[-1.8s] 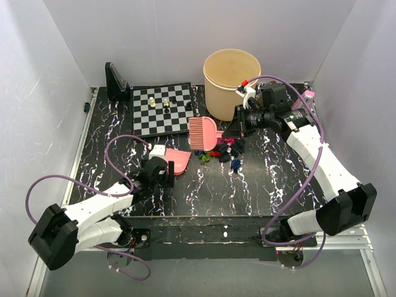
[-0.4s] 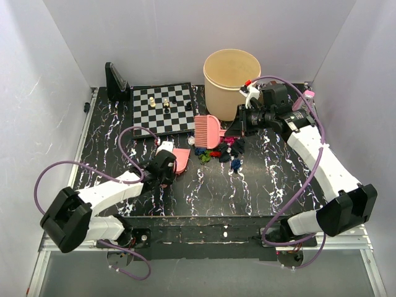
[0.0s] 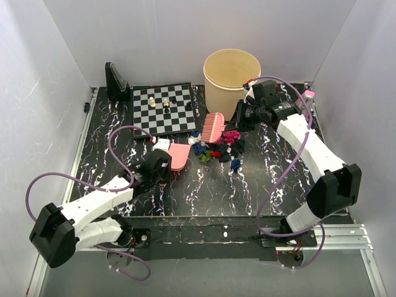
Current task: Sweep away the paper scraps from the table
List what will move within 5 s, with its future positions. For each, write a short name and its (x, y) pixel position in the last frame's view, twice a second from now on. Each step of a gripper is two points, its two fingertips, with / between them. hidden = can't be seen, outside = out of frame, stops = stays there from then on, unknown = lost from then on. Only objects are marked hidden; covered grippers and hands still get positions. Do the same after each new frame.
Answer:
pink dustpan: (176, 158) (168, 155) (161, 153) (165, 157) (174, 164) (184, 169) (191, 174) (196, 178) (201, 176) (205, 174) (204, 174)
pink hand brush: (215, 128) (231, 118) (220, 120) (202, 127) (206, 130) (224, 122) (246, 120) (254, 137) (241, 145) (227, 152) (223, 143)
red paper scrap: (215, 153) (215, 153) (215, 153) (215, 153) (218, 157) (220, 160) (220, 160) (220, 160) (218, 160) (214, 161) (210, 168)
white paper scrap: (196, 141) (196, 141) (196, 141) (196, 141) (204, 143) (210, 145) (210, 145) (209, 145) (204, 144) (199, 142) (199, 142)
black paper scrap: (238, 147) (238, 147) (238, 147) (238, 147) (241, 149) (245, 150) (245, 150) (243, 152) (234, 157) (225, 161) (218, 158)
black paper scrap: hidden (213, 133) (213, 133) (213, 133) (218, 135) (222, 136) (223, 135) (223, 135) hidden hidden hidden
dark blue paper scrap: (196, 134) (196, 134) (196, 134) hidden hidden hidden (210, 136) (210, 136) hidden hidden hidden
robot's left gripper: (163, 173)/(169, 173) (158, 171)/(163, 171) (153, 170)/(159, 170) (156, 175)/(162, 175) (163, 179)/(168, 180) (172, 180)/(177, 182) (178, 187)/(183, 188) (181, 189)/(186, 191) (185, 185)/(190, 188) (188, 181)/(192, 183) (190, 178)/(194, 181)
robot's right gripper: (226, 128)/(227, 129) (234, 122)/(235, 123) (232, 128)/(232, 128) (206, 128)/(207, 128) (211, 134)/(212, 134) (224, 120)/(225, 120) (256, 120)/(257, 120) (256, 139)/(257, 139) (237, 147)/(237, 146) (225, 151)/(226, 151) (220, 151)/(221, 150)

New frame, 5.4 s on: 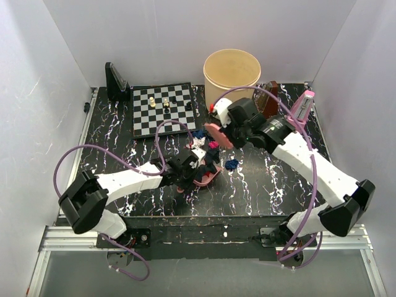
pink dustpan: (204, 173) (209, 160) (221, 142) (230, 114) (237, 81) (242, 64) (240, 59) (237, 63) (233, 72) (222, 102) (212, 132)
pink hand brush: (220, 135) (241, 123) (257, 126) (264, 130) (267, 134) (267, 135) (267, 135) (267, 135) (267, 132) (264, 122) (262, 111)
red paper scrap: (207, 174) (213, 161) (224, 143) (232, 115) (239, 83) (239, 67) hidden hidden hidden hidden hidden
black paper scrap: (205, 170) (211, 156) (223, 137) (233, 108) (240, 74) (238, 61) hidden hidden hidden hidden hidden
robot's left gripper: (185, 182)/(190, 185) (188, 174)/(192, 177) (201, 154)/(206, 157) (211, 123)/(217, 126) (221, 98)/(226, 99) (235, 81)/(238, 79) (235, 79)/(236, 75) (234, 81)/(235, 77) (235, 80)/(236, 75) (229, 90)/(232, 87) (191, 133)/(196, 134)
robot's right gripper: (231, 138)/(232, 138) (251, 129)/(251, 129) (266, 132)/(266, 132) (272, 142)/(272, 142) (272, 142)/(273, 142) (271, 144)/(272, 144) (272, 145)/(272, 145) (272, 145)/(272, 145) (272, 145)/(273, 145) (277, 141)/(277, 141) (285, 128)/(286, 128)

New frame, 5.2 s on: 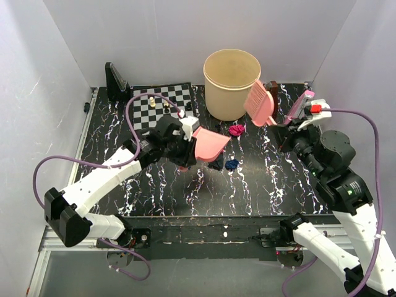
pink dustpan: (207, 146) (211, 150) (211, 152) (192, 154) (171, 156) (159, 157) (165, 159) (172, 162) (180, 166) (189, 171) (196, 173)
pink hand brush: (260, 106) (224, 116) (220, 130) (210, 136) (198, 140) (196, 143) (209, 135) (217, 126) (223, 126) (230, 123) (265, 124)
blue paper scrap: (231, 165) (231, 165) (231, 165) (231, 165) (231, 165) (233, 165) (238, 168) (243, 171) stops
white paper scrap: hidden hidden (196, 143) (196, 143) (196, 143) hidden hidden (224, 139) (228, 140) stops
magenta paper scrap: hidden hidden hidden hidden hidden (219, 147) (231, 146) (241, 145) stops
black paper scrap: (215, 160) (215, 160) (215, 160) (215, 160) (215, 160) (217, 161) (225, 162) (232, 163) stops
black paper scrap: (213, 132) hidden hidden hidden hidden hidden hidden hidden hidden hidden (230, 128)
dark blue paper scrap: hidden hidden (199, 134) (199, 134) (199, 134) (200, 134) (204, 133) (207, 132) (214, 135) (218, 137) (218, 137)
dark blue paper scrap: hidden hidden hidden hidden hidden (193, 162) (211, 160) (225, 158) stops
robot's left gripper: (190, 160)/(195, 162) (194, 166)/(198, 169) (192, 157)/(197, 160) (180, 173)/(185, 175) (146, 165)/(152, 166) (147, 166)/(153, 166) (151, 166)/(158, 167) (159, 168)/(165, 169) (164, 171)/(170, 172) (175, 175)/(180, 176) (182, 178)/(186, 181)
robot's right gripper: (272, 124)/(273, 124) (238, 127)/(238, 127) (235, 142)/(235, 142) (244, 127)/(245, 127) (211, 137)/(211, 137) (207, 145)/(208, 146) (233, 136)/(233, 136) (224, 125)/(224, 125) (225, 129)/(225, 129) (238, 124)/(239, 124) (269, 123)/(270, 122)

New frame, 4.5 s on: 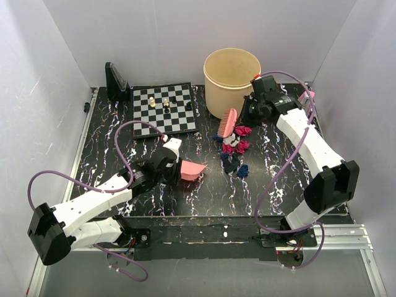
pink dustpan: (189, 171) (196, 173) (205, 177) (207, 177) (210, 177) (210, 176) (209, 175) (207, 173) stops
pink hand brush: (229, 123) (265, 124) (256, 140) (253, 159) (221, 161) (231, 146) (237, 122) (226, 131) (211, 151) (232, 138) (237, 147)
blue paper scrap: (243, 171) (243, 171) (243, 171) (243, 171) (228, 177) (227, 175) (226, 173) (224, 170) (223, 167) (228, 165) (228, 165)
white paper scrap: (231, 140) (231, 140) (231, 140) (230, 141) hidden hidden (231, 140) (223, 151) (213, 166) (222, 161) (223, 160)
magenta paper scrap: (243, 131) (243, 131) (243, 131) hidden hidden hidden (243, 131) hidden hidden (211, 158) (211, 158)
magenta paper scrap: (242, 146) (242, 146) (242, 146) (237, 151) hidden (213, 158) (213, 158) (210, 162) (207, 169) (210, 163) (210, 162)
magenta paper scrap: (228, 148) (228, 148) (228, 148) (228, 148) (210, 153) (209, 152) (209, 152) (207, 158) (204, 166) stops
black paper scrap: (232, 163) (232, 163) (232, 163) (231, 163) (214, 176) (215, 172) (213, 170) (210, 172) (205, 175) (206, 172) (207, 172)
black paper scrap: hidden (230, 128) (230, 128) hidden hidden hidden (230, 128) hidden hidden (205, 137) (205, 137)
dark blue paper scrap: (218, 137) (218, 137) (218, 137) (218, 137) hidden (218, 137) (218, 137) hidden hidden (197, 145) (197, 145)
dark blue paper scrap: (225, 158) (225, 158) (225, 158) (225, 158) (209, 170) (207, 169) (206, 168) hidden hidden hidden hidden
robot's left gripper: (174, 174)/(180, 176) (181, 178)/(186, 181) (189, 180)/(193, 184) (192, 179)/(196, 183) (193, 179)/(196, 183) (194, 178)/(197, 182) (192, 178)/(196, 181) (190, 176)/(194, 180) stops
robot's right gripper: (238, 124)/(238, 124) (269, 123)/(269, 122) (257, 137)/(258, 136) (252, 154)/(252, 154) (225, 157)/(225, 157) (237, 144)/(238, 144) (252, 126)/(252, 125) (237, 132)/(237, 132) (220, 147)/(220, 146) (239, 136)/(240, 136) (240, 144)/(241, 143)

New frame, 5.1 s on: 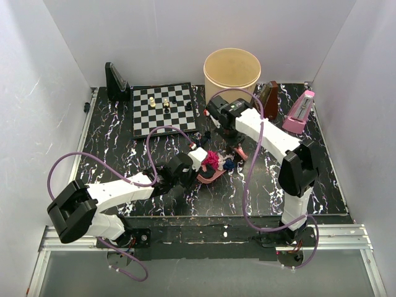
pink dustpan: (207, 171) (207, 171) (206, 162) (210, 147) (235, 112) (254, 82) (247, 66) (243, 56) (239, 51) (235, 57) (237, 58)
pink hand brush: (238, 148) (221, 145) (242, 123) (260, 127) (267, 133) (280, 133) (281, 132) (281, 132) (280, 131) stops
white paper scrap: (223, 160) (220, 163) (231, 164) stops
magenta paper scrap: (211, 158) (209, 157) (216, 154) (221, 156) (217, 154) stops
magenta paper scrap: (210, 162) (212, 163) (205, 151) (206, 135) (232, 105) (248, 78) hidden hidden hidden hidden hidden
magenta paper scrap: (205, 165) (204, 163) (202, 150) (204, 135) (230, 105) (246, 79) hidden hidden hidden hidden hidden
black paper scrap: (207, 172) (207, 173) (207, 165) (210, 152) (235, 118) (256, 83) hidden hidden hidden hidden hidden
dark blue paper scrap: hidden hidden (200, 163) (203, 151) (227, 117) (249, 85) hidden hidden hidden hidden hidden
robot's left gripper: (191, 174)/(195, 178) (190, 175)/(194, 178) (189, 170)/(194, 173) (190, 158)/(194, 161) (215, 123)/(220, 127) (237, 90)/(242, 92) (229, 78)/(232, 74) (235, 74)/(235, 69) (232, 70)/(231, 65) (229, 74)/(227, 70) (228, 81)/(226, 77)
robot's right gripper: (238, 146)/(238, 146) (228, 143)/(229, 142) (247, 127)/(248, 126) (264, 130)/(264, 130) (272, 140)/(273, 140) (284, 143)/(285, 143) (287, 142)/(288, 143) (287, 142)/(287, 143) (286, 142)/(286, 142) (283, 142)/(284, 142) (283, 141)/(283, 141)

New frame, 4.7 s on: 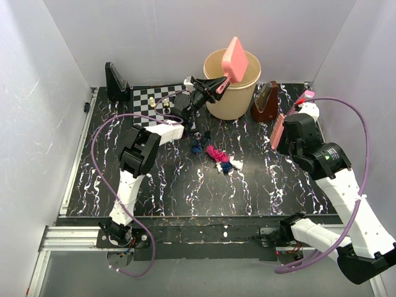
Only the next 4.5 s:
pink dustpan: (234, 62) (239, 54) (204, 74) (162, 97) (152, 118) (154, 137) (167, 148) (185, 161) (194, 169) (198, 177)
pink hand brush: (278, 132) (277, 131) (255, 133) (231, 135) (213, 137) (200, 139) (218, 142) (251, 143) (266, 152) (263, 159)
magenta paper scrap: (217, 154) (217, 154) (217, 154) (217, 154) (217, 154) (217, 154) (229, 156) (232, 155) stops
black paper scrap: (205, 137) (205, 137) (205, 137) (205, 137) hidden hidden hidden (218, 141) stops
dark blue paper scrap: (196, 148) (196, 148) (196, 148) (196, 148) hidden hidden hidden (223, 150) stops
robot's left gripper: (228, 81)/(226, 77) (231, 75)/(229, 71) (218, 69)/(221, 67) (155, 115)/(161, 115) (150, 146)/(155, 146) (148, 153)/(153, 151) (159, 161)/(164, 160) (174, 171)/(180, 171) (181, 176)/(186, 178) (182, 180)/(186, 184)
robot's right gripper: (283, 142)/(284, 142) (282, 141)/(282, 141) (276, 140)/(277, 140) (245, 142)/(245, 142) (213, 145)/(213, 145) (209, 140)/(209, 140) (226, 143)/(226, 143) (252, 136)/(252, 136) (268, 149)/(269, 149) (259, 155)/(259, 155)

